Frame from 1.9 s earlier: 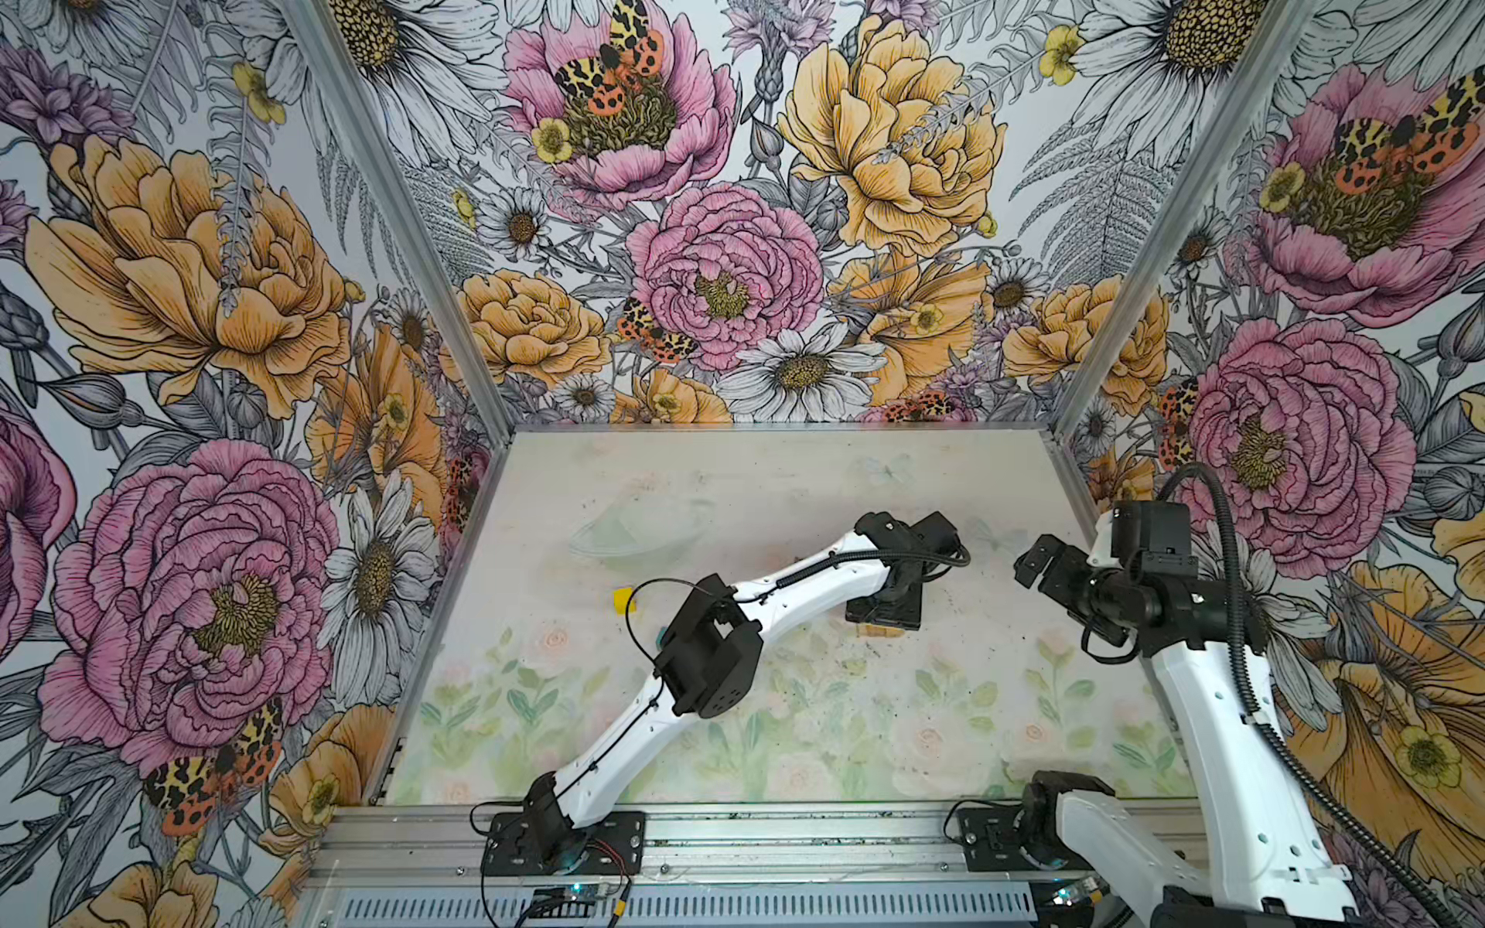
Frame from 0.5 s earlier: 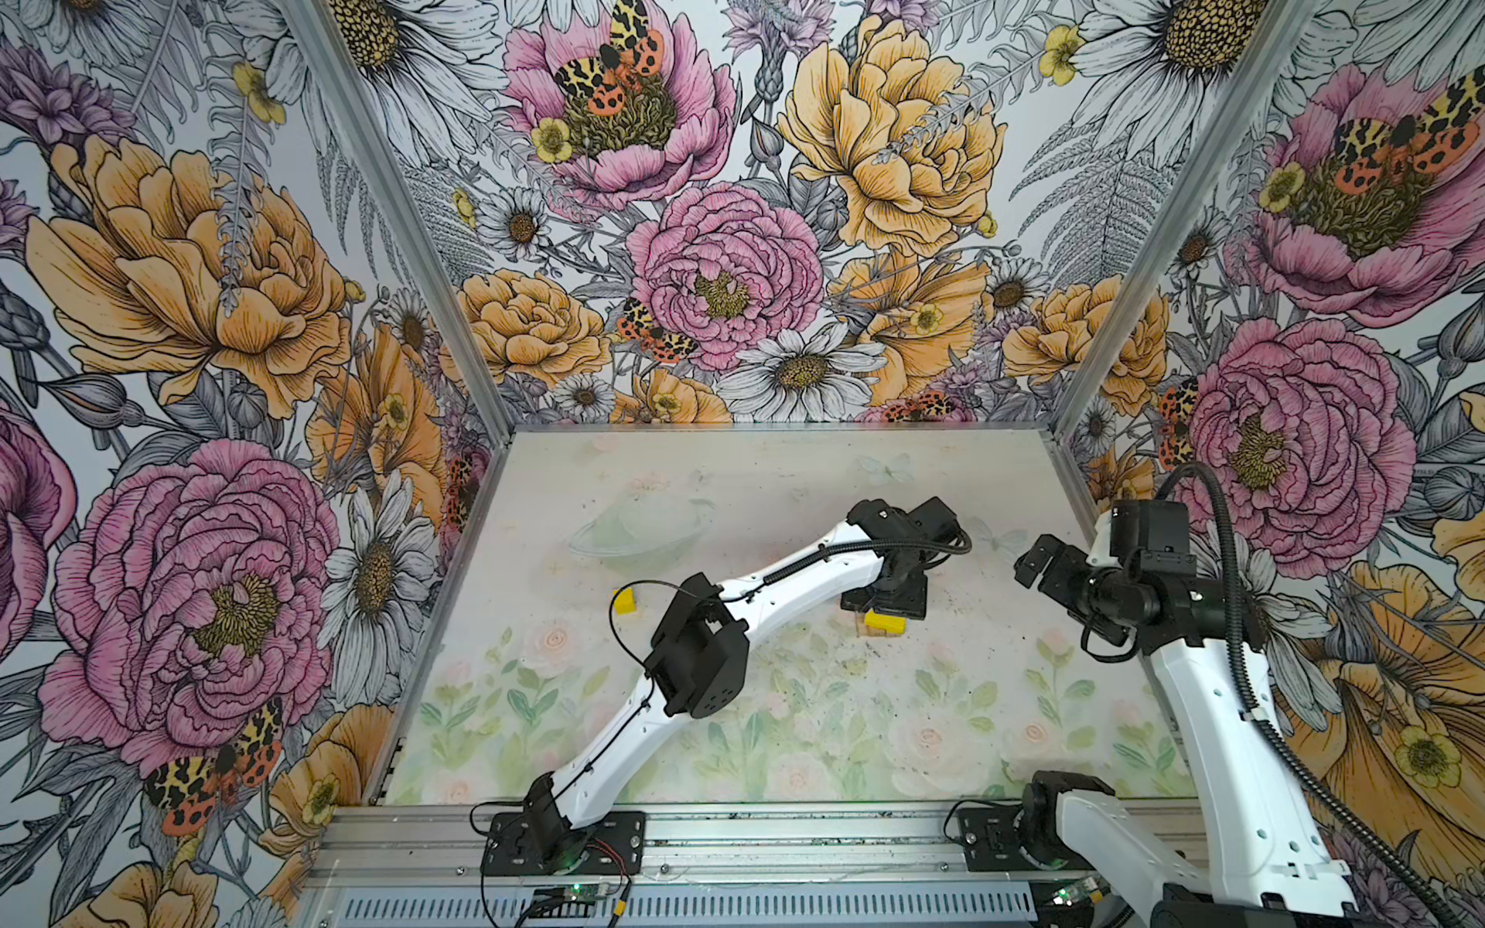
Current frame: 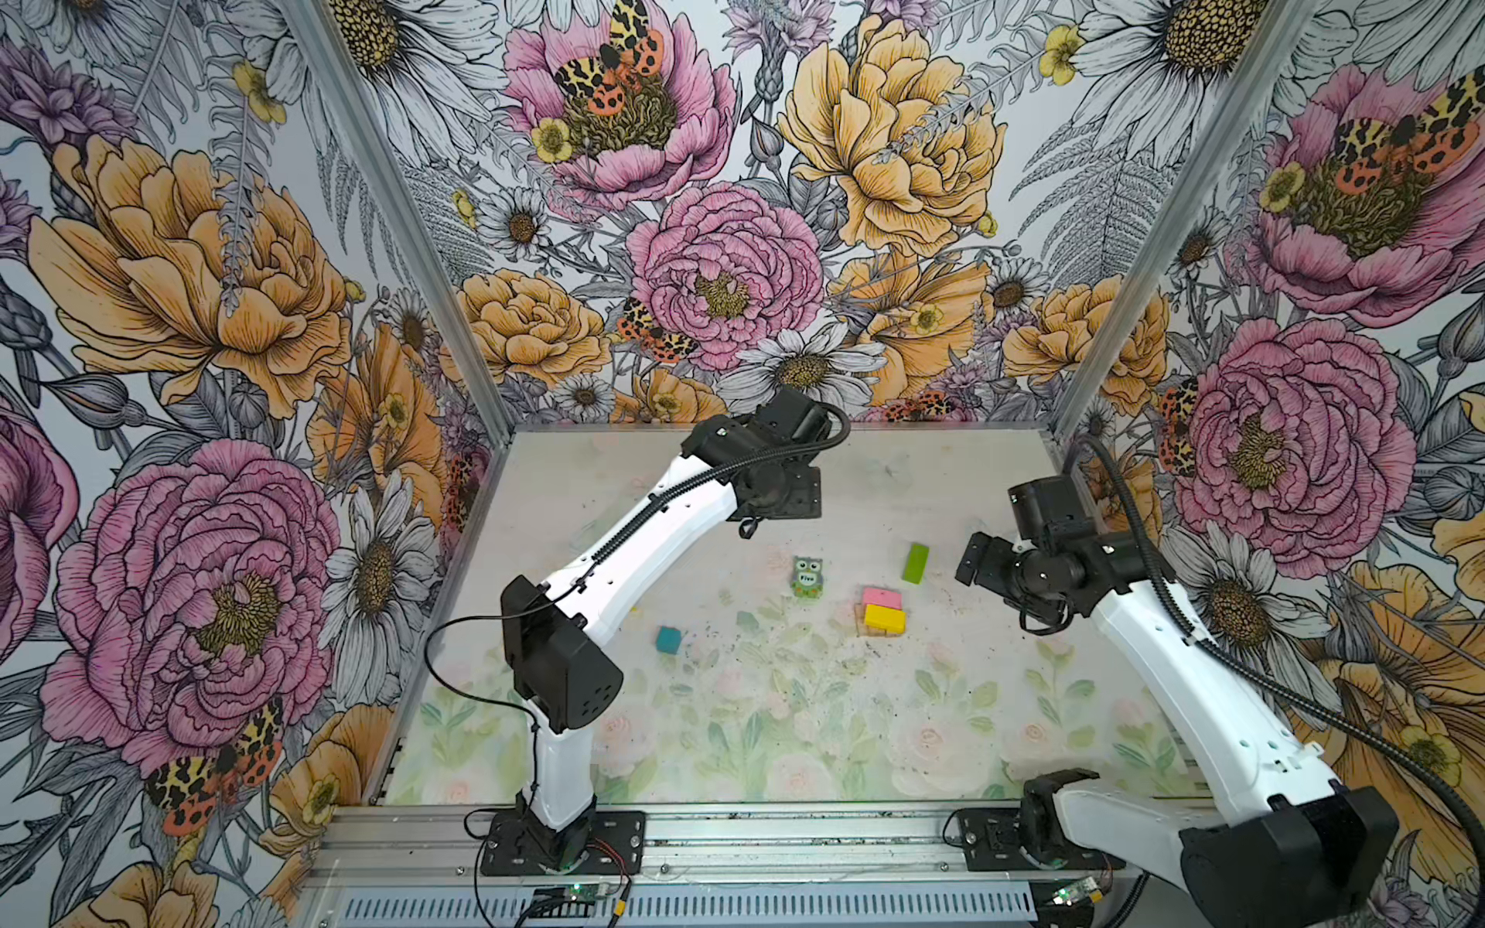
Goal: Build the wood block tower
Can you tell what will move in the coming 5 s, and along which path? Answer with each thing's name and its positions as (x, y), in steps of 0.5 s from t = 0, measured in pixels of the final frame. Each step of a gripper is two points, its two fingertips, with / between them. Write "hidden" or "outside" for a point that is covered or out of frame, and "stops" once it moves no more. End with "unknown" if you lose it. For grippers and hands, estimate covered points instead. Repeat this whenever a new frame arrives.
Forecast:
left gripper: (752, 515)/(805, 515) (689, 517)/(726, 510) (687, 515)/(724, 508) (694, 519)/(731, 512) (696, 520)/(733, 513) stops
right gripper: (961, 580)/(1000, 594) (877, 582)/(931, 601) (858, 592)/(921, 606) (862, 593)/(920, 604) (862, 592)/(917, 603) (861, 593)/(913, 603) (862, 594)/(911, 602) (863, 596)/(910, 601) (860, 593)/(914, 597) (857, 594)/(920, 600) (861, 608)/(924, 619)

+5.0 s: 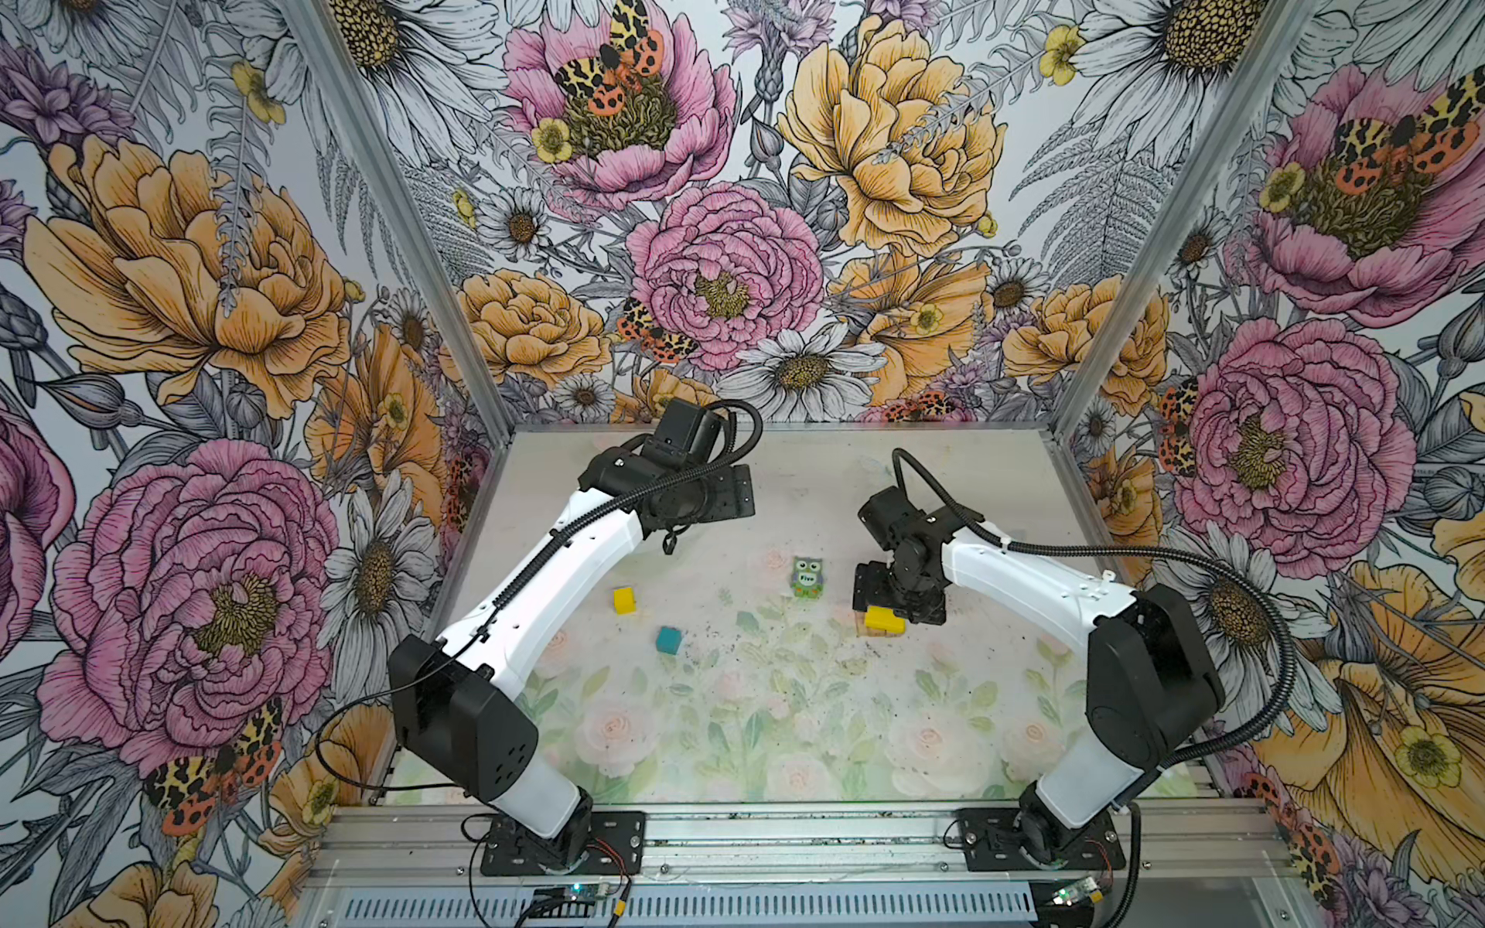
left gripper: (708, 517)/(745, 510) (706, 527)/(744, 520) (708, 529)/(747, 522) (706, 537)/(745, 530) (704, 544)/(743, 537) (703, 548)/(742, 541) (703, 547)/(743, 540) (707, 542)/(746, 533) (708, 539)/(747, 529) (709, 534)/(748, 523) (710, 529)/(749, 517)
right gripper: (861, 608)/(924, 619) (861, 617)/(919, 627) (861, 622)/(914, 629) (863, 620)/(913, 626) (865, 618)/(912, 623) (865, 612)/(915, 617) (866, 602)/(918, 608) (867, 578)/(907, 581) stops

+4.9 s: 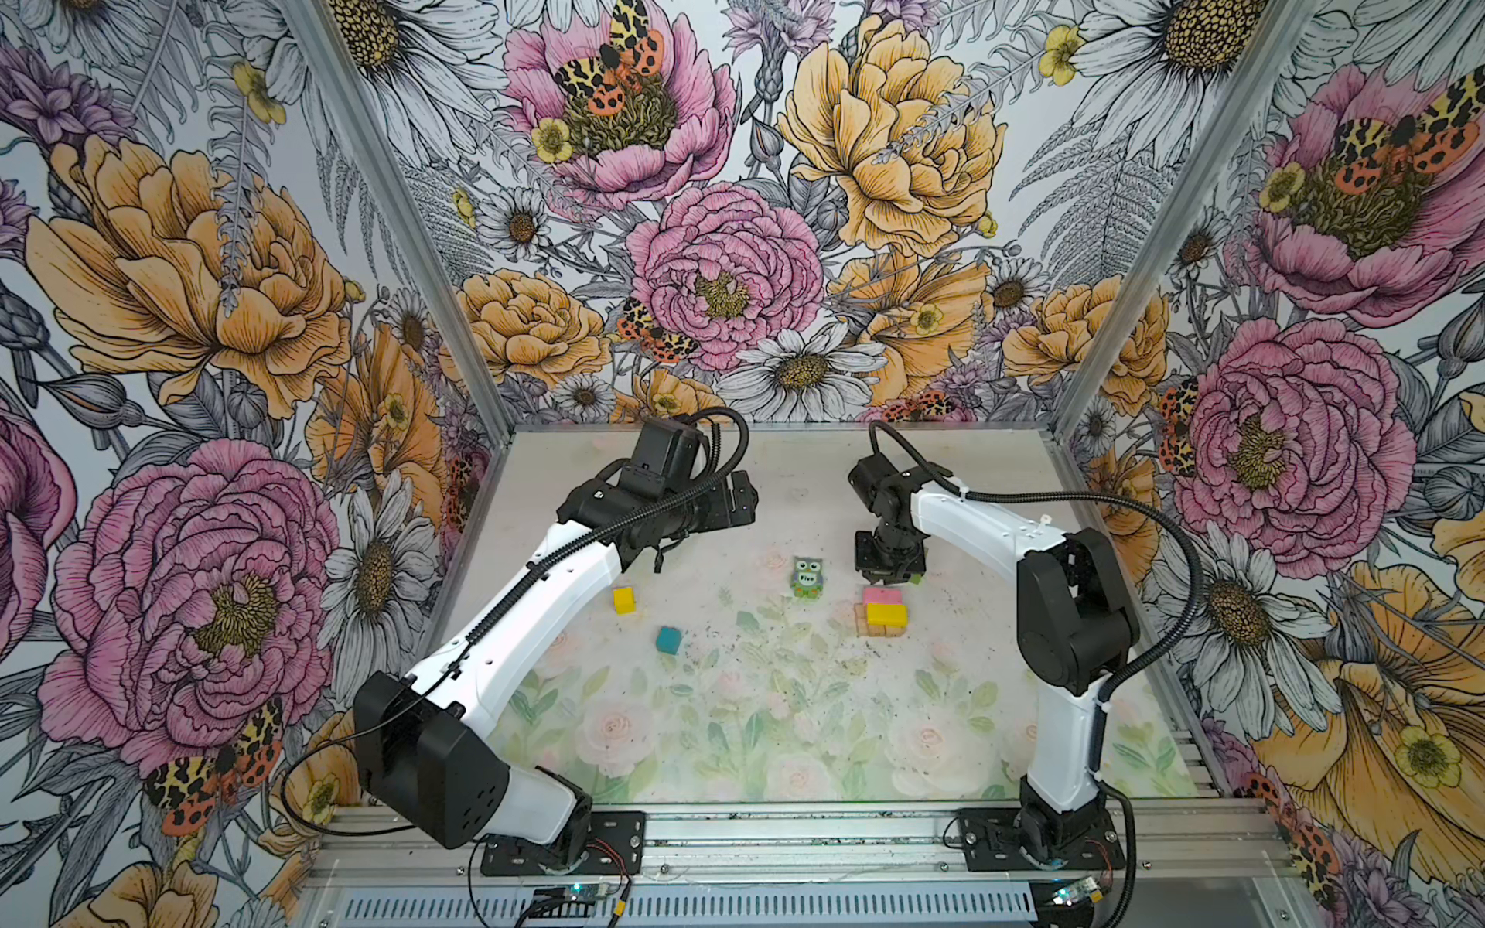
left gripper: (710, 529)/(749, 517) (710, 525)/(749, 514) (711, 523)/(751, 511) (718, 526)/(760, 516) (722, 529)/(763, 520) (721, 526)/(762, 515) (719, 520)/(761, 508) (693, 527)/(733, 513) (636, 548)/(673, 529) stops
right gripper: (870, 578)/(900, 580) (868, 579)/(899, 581) (882, 576)/(913, 579) (919, 605)/(949, 609) (912, 612)/(943, 617) (906, 612)/(936, 617) (906, 586)/(944, 594) (870, 546)/(920, 556) (791, 524)/(849, 529) (775, 554)/(842, 559) (779, 567)/(837, 569)

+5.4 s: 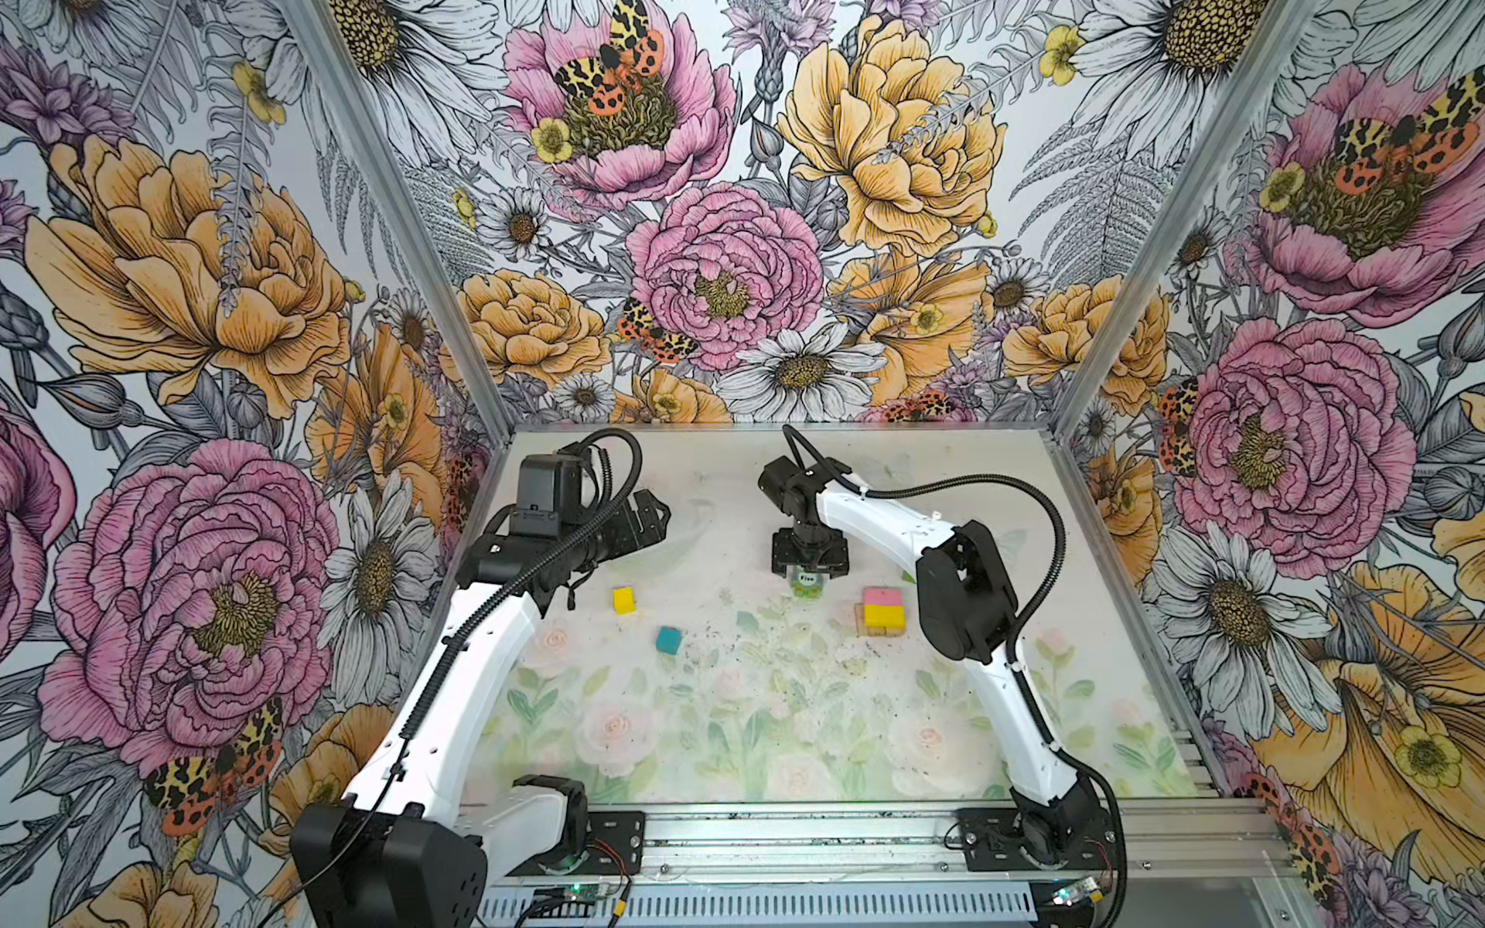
green owl block: (807, 578) (807, 578) (805, 566) (826, 536) (877, 568) (891, 606) stops
left gripper: (629, 552)/(666, 531) (629, 550)/(666, 529) (631, 541)/(668, 520) (645, 529)/(682, 510) (689, 527)/(726, 513) (705, 534)/(745, 522) (708, 534)/(747, 522) (710, 531)/(749, 520) (710, 531)/(749, 520) (689, 544)/(727, 530) (668, 558)/(705, 541)
right gripper: (782, 575)/(835, 575) (789, 580)/(826, 580) (789, 566)/(824, 568) (807, 536)/(845, 541) (858, 568)/(896, 571) (872, 603)/(910, 608) (875, 603)/(912, 608) (872, 606)/(910, 608) (872, 608)/(912, 610) (847, 577)/(892, 580) (821, 546)/(872, 550)

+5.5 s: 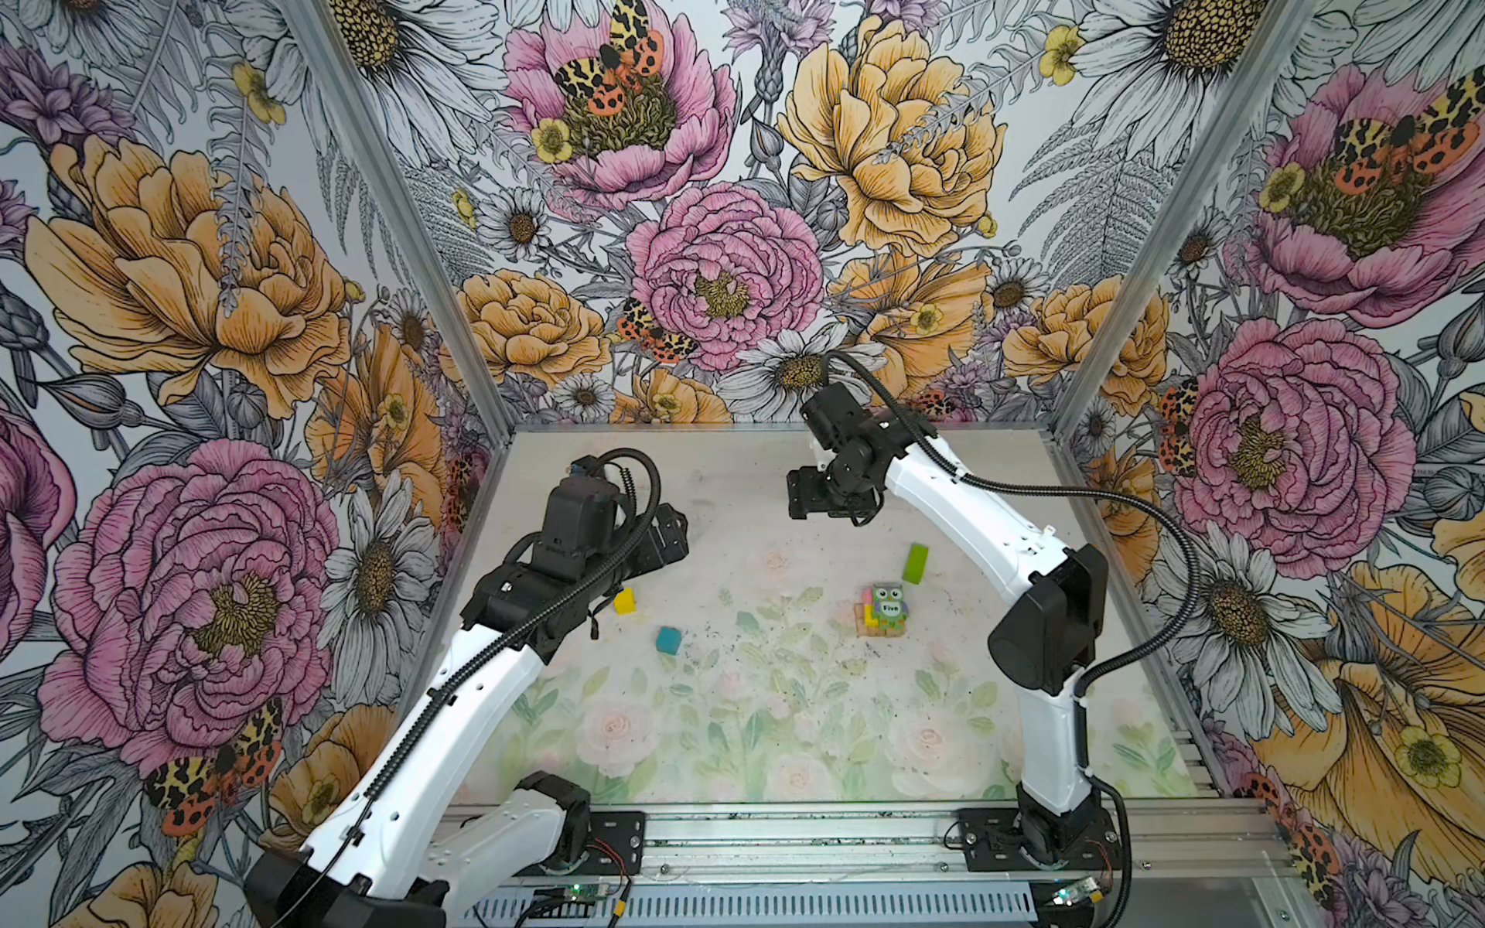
small yellow cube: (624, 599) hidden hidden hidden (624, 599) (628, 601) (635, 599) (645, 589) (722, 555) (824, 553) (873, 567)
left gripper: (647, 571)/(682, 552) (609, 617)/(645, 595) (603, 621)/(641, 600) (601, 615)/(643, 596) (602, 609)/(645, 592) (614, 601)/(643, 592) (621, 599)/(649, 592) (631, 589)/(659, 582) (708, 557)/(737, 552) (810, 554)/(840, 553) (859, 567)/(889, 567)
right gripper: (796, 515)/(851, 520) (732, 556)/(788, 549) (736, 565)/(794, 557) (773, 541)/(832, 538) (808, 518)/(869, 520) (829, 513)/(890, 515) (833, 515)/(893, 517) (846, 525)/(905, 529) (914, 536)/(967, 548) (981, 561)/(1028, 576) (1006, 581)/(1050, 599)

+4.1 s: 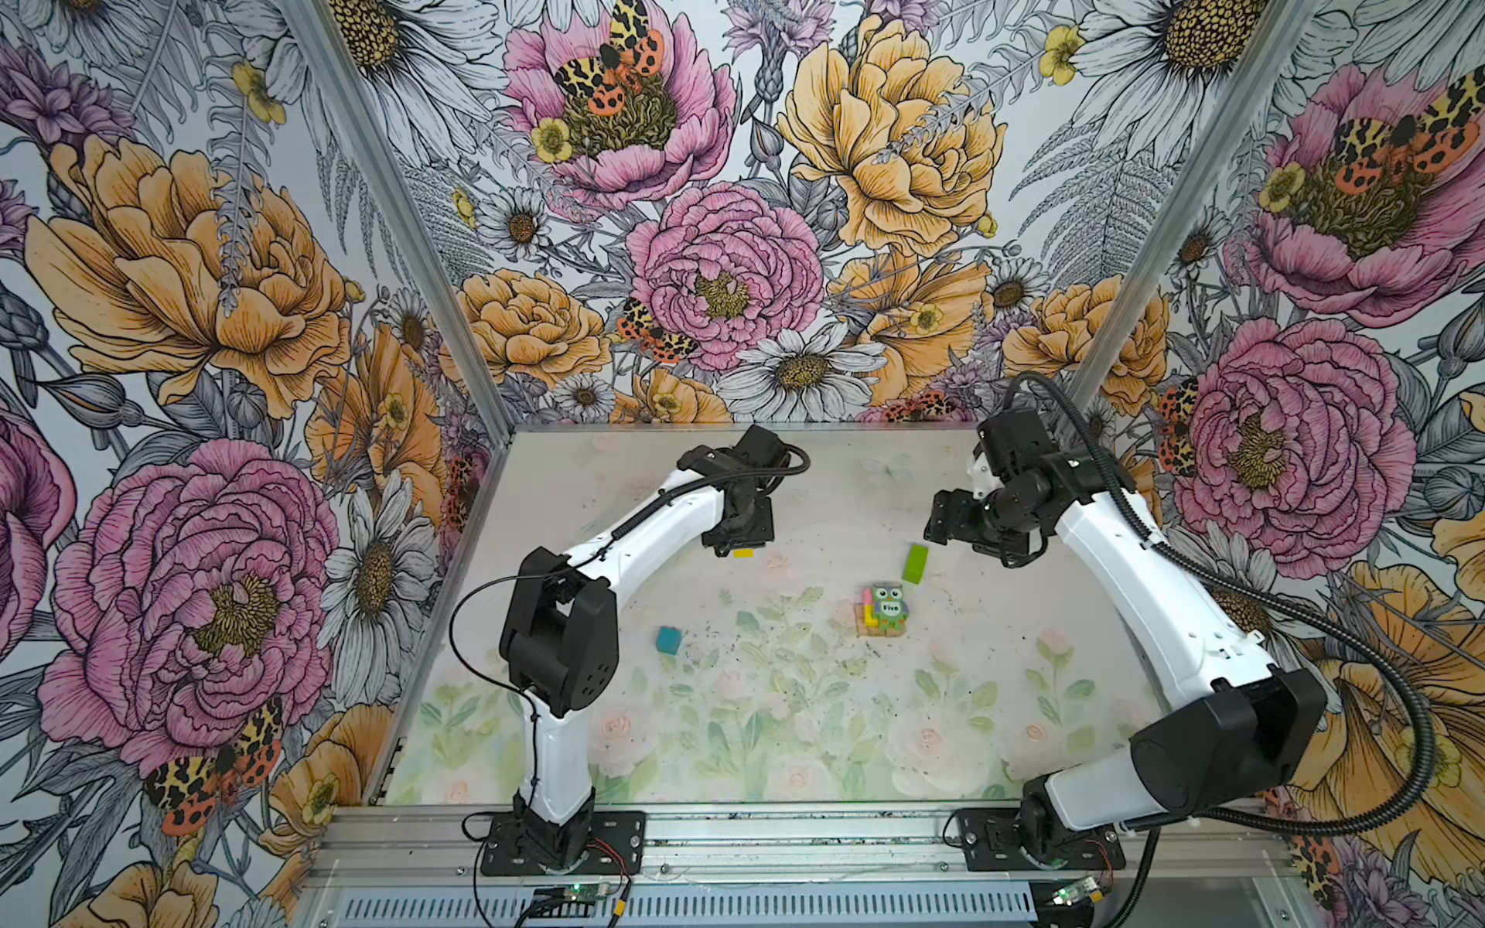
small yellow cube: (740, 548) (845, 554) (876, 570) (887, 579) stops
left gripper: (726, 550)/(756, 545) (831, 554)/(861, 554) (862, 570)/(893, 570) (873, 579)/(903, 579) (877, 589)/(905, 589) (877, 590)/(905, 590) (877, 591)/(905, 591) (873, 589)/(908, 589) (864, 577)/(908, 577) (820, 543)/(864, 541) (620, 594)/(659, 575)
right gripper: (931, 538)/(981, 552) (993, 566)/(1039, 582) (1008, 584)/(1052, 602) (1014, 596)/(1056, 614) (1016, 608)/(1058, 626) (1017, 610)/(1059, 628) (1019, 612)/(1061, 631) (1021, 612)/(1063, 631) (1020, 607)/(1063, 625) (999, 589)/(1045, 606) (854, 571)/(912, 575)

